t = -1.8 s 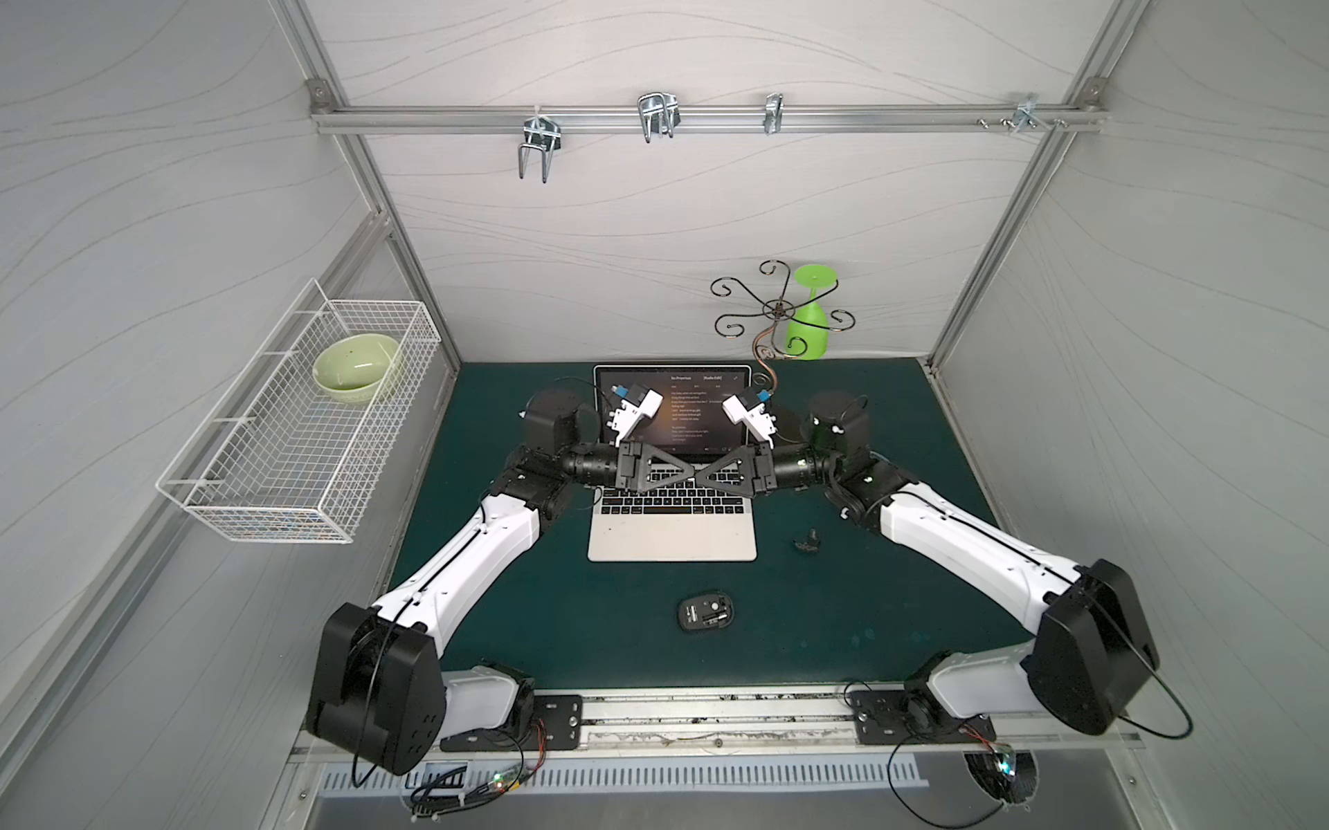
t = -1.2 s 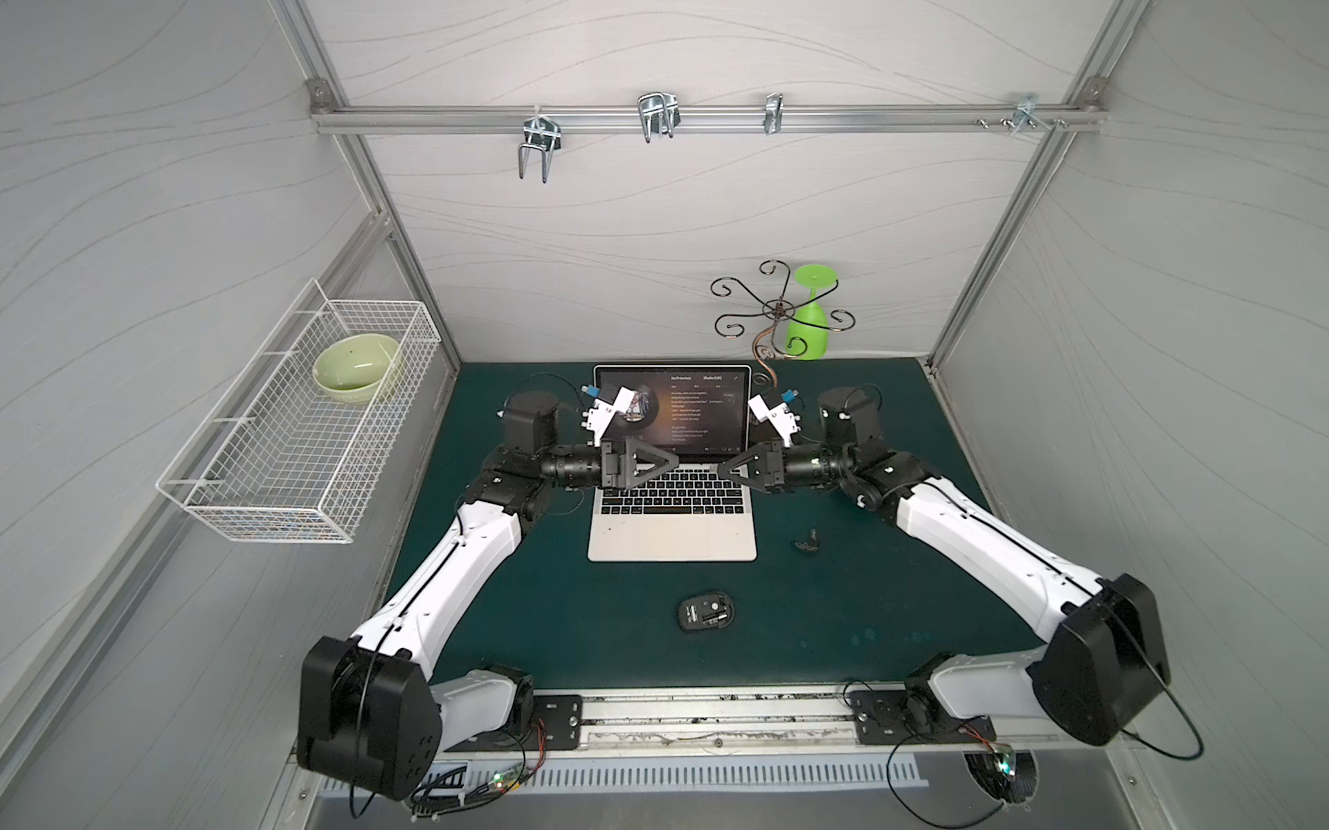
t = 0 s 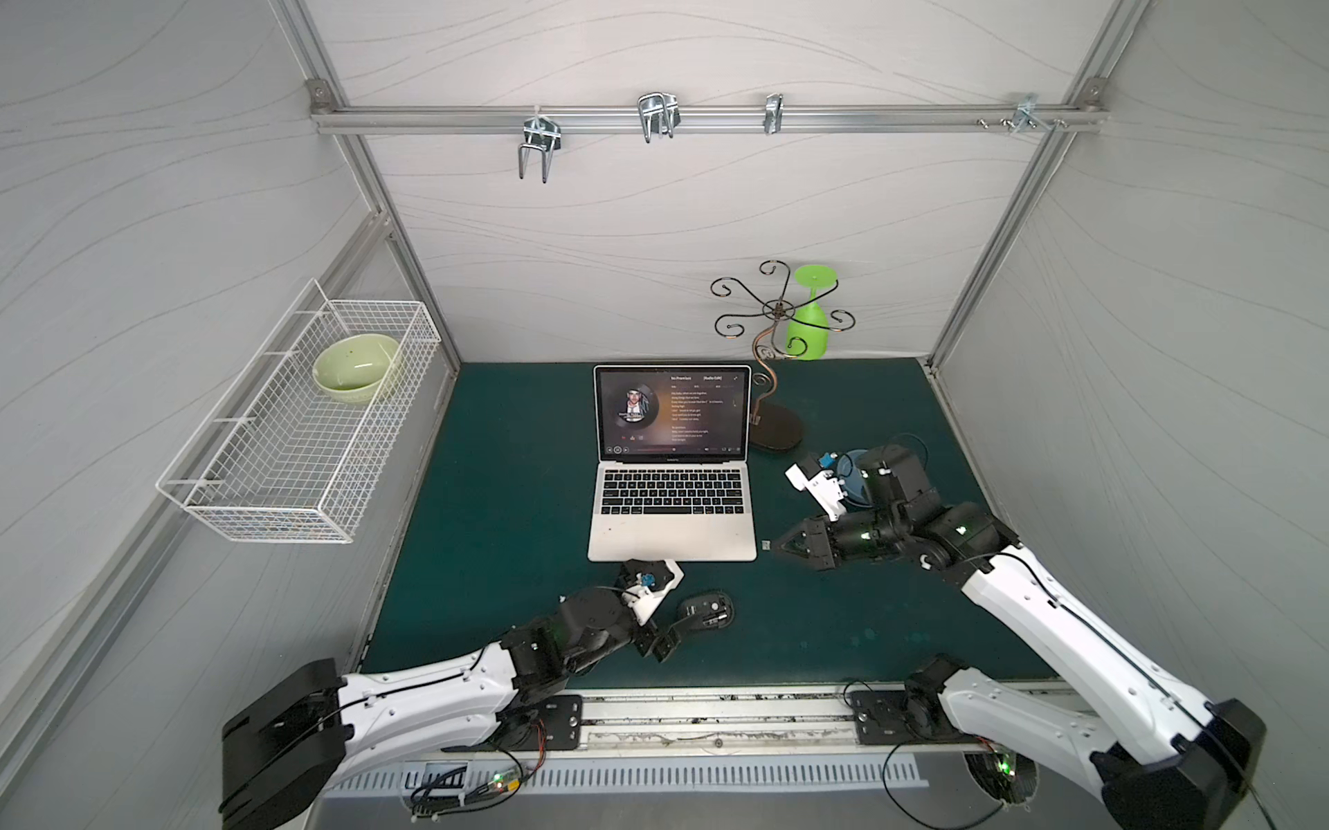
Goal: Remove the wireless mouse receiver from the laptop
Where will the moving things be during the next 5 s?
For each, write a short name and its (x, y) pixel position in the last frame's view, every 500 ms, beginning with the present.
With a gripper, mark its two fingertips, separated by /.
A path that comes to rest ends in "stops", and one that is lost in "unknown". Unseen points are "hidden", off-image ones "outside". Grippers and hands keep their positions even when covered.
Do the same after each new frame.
small USB mouse receiver: (768, 546) (765, 546) (763, 546) (763, 545) (764, 544) (770, 550) (771, 597) (761, 608) (750, 604) stops
left gripper: (656, 612)/(683, 637) (662, 611)/(688, 639) (667, 610)/(693, 641) (686, 603)/(707, 635) (701, 598)/(717, 630) (712, 601)/(726, 632) (726, 604)/(739, 635) stops
right gripper: (773, 544)/(773, 550) (769, 544)/(769, 550) (765, 544)/(765, 550) (767, 542)/(767, 549) (768, 542)/(768, 548) (773, 547)/(775, 553) (771, 593)/(773, 599) (759, 603)/(763, 610) (748, 600)/(752, 606) stops

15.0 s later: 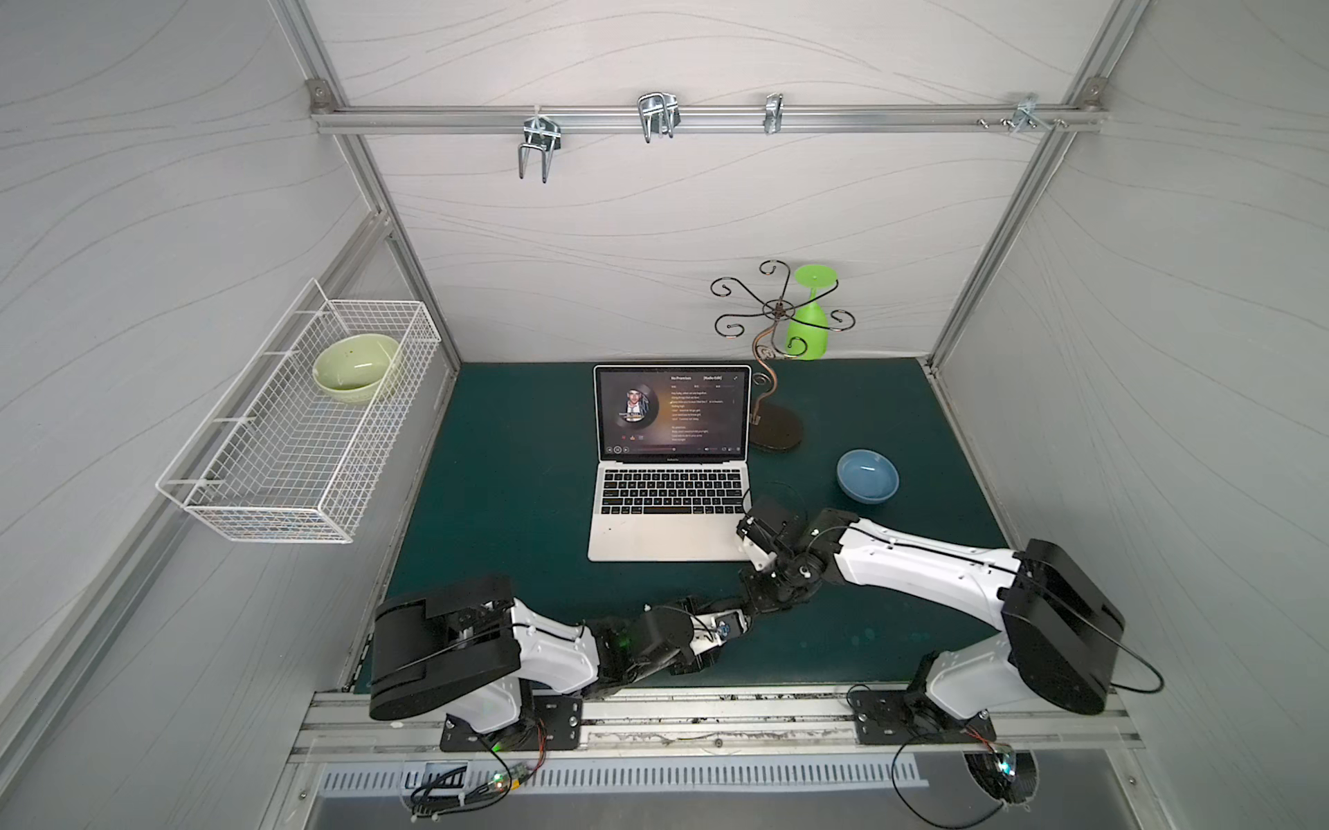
black mouse battery cover: hidden hidden hidden hidden hidden hidden (805, 541) (805, 541) (804, 540) (775, 518) (752, 552)
right gripper: (743, 610)/(748, 616) (743, 610)/(748, 616) (742, 598)/(748, 606) (742, 586)/(748, 596) (763, 564)/(774, 579) (779, 547)/(799, 566) (795, 541)/(820, 557) (792, 538)/(817, 554) (790, 536)/(815, 551) (771, 512)/(779, 525) (750, 546)/(754, 559)

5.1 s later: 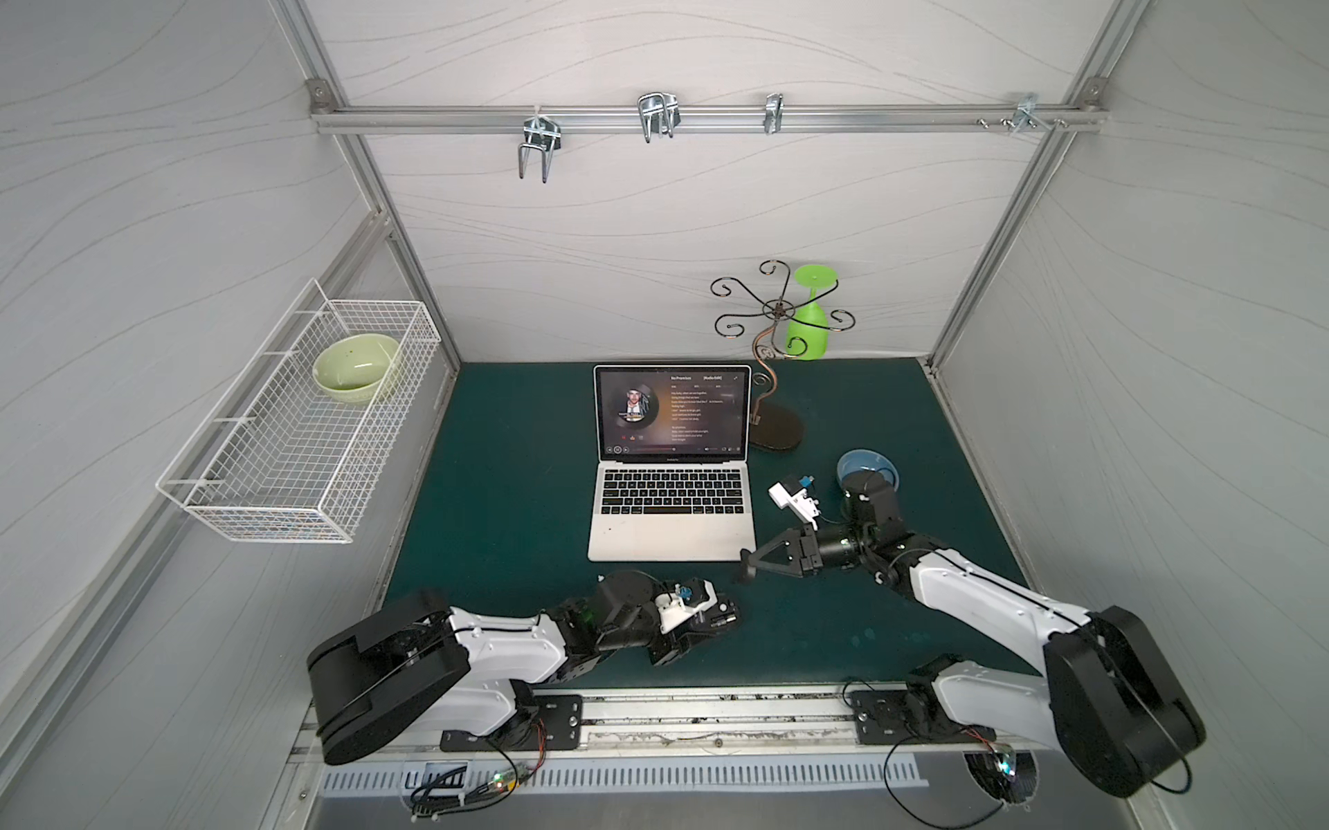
black mouse battery cover: (748, 562) (739, 589) (739, 591) (737, 589) (735, 585) (737, 579) (740, 584) (742, 589) stops
right gripper: (745, 556)/(750, 569) (737, 581)/(741, 589) (737, 583)/(741, 591) (735, 581)/(739, 589) (733, 577)/(737, 585) (737, 571)/(741, 579) (740, 576)/(744, 584) (742, 581)/(747, 589) stops

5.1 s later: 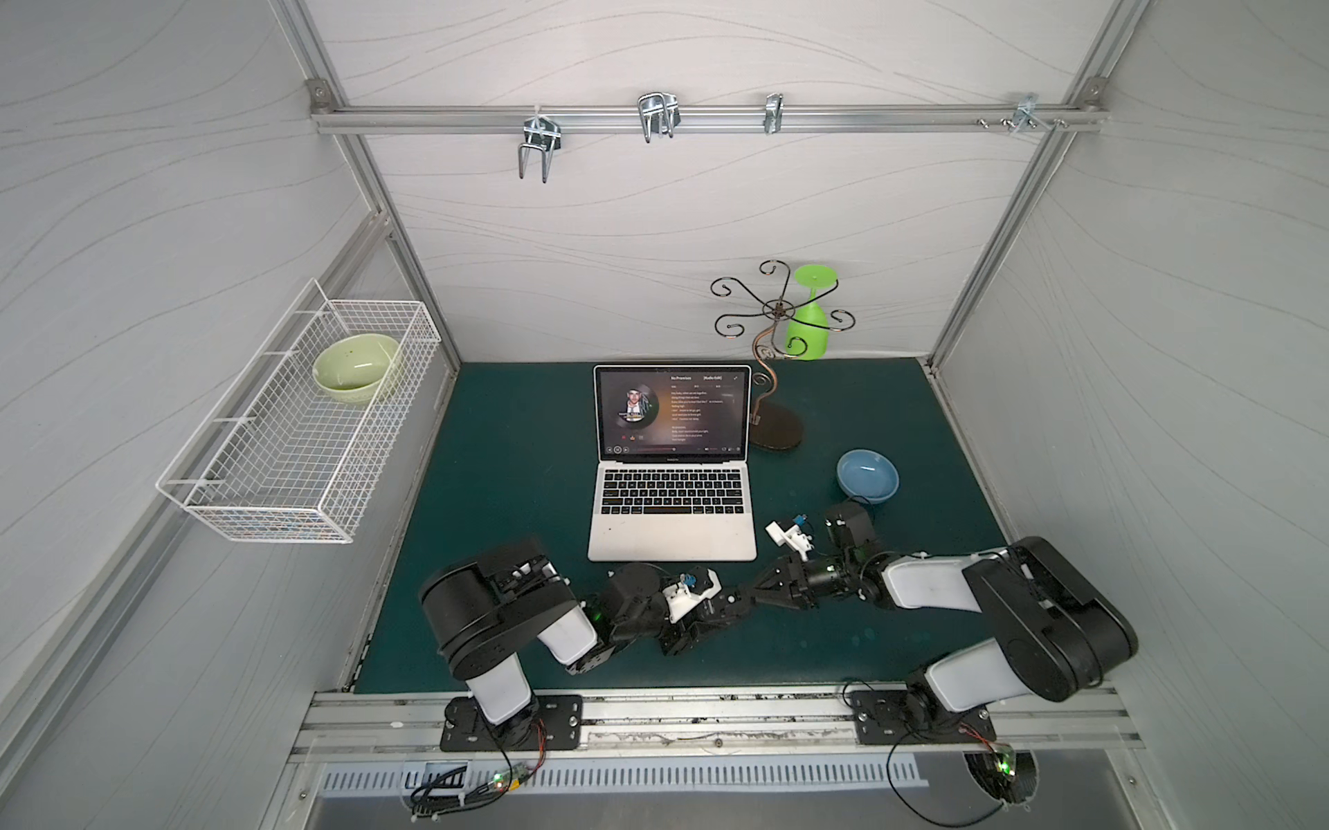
right gripper: (743, 591)/(748, 600) (737, 593)/(743, 604) (737, 593)/(743, 604) (728, 595)/(734, 606) (719, 596)/(725, 608) (710, 598)/(716, 610) (712, 598)/(718, 610) (713, 598)/(720, 610) (715, 599)/(721, 611) (708, 603)/(715, 615) (702, 608)/(708, 618)

